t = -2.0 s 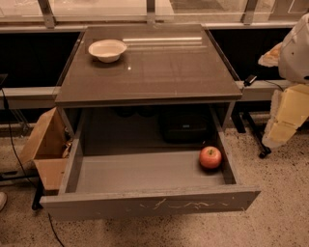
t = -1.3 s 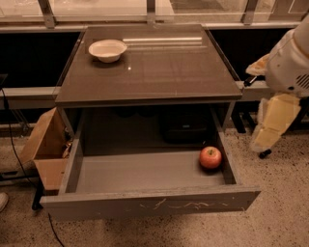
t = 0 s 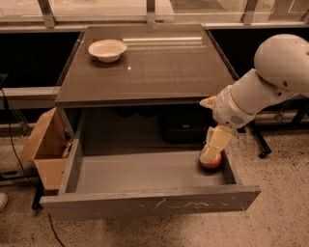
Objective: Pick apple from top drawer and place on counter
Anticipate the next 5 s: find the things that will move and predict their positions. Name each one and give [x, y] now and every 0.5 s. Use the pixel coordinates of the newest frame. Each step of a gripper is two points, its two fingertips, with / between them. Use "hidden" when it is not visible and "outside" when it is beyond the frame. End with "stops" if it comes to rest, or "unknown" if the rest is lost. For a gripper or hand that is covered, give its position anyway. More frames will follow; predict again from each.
robot gripper: [200, 103]/[203, 161] [200, 107]/[203, 163] [202, 113]/[206, 165] [205, 119]/[209, 171] [207, 126]/[212, 176] [208, 129]/[213, 179] [208, 134]/[212, 182] [205, 139]/[212, 182] [205, 142]/[211, 179] [205, 143]/[210, 174] [205, 144]/[210, 169]

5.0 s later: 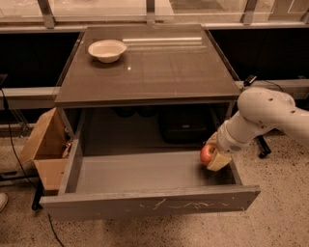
red apple: [211, 155] [212, 144] [218, 128] [224, 110] [228, 93] [199, 76] [168, 63] [167, 65] [160, 70] [163, 72] [170, 71]
robot gripper: [205, 144]/[210, 169] [206, 132]/[212, 158] [211, 115]/[216, 144] [217, 96]/[222, 127] [221, 78]/[226, 110] [190, 61]/[200, 93] [158, 48]/[171, 79] [157, 50]/[170, 81] [150, 57]/[162, 83] [155, 61]/[165, 85] [162, 60]/[170, 84]

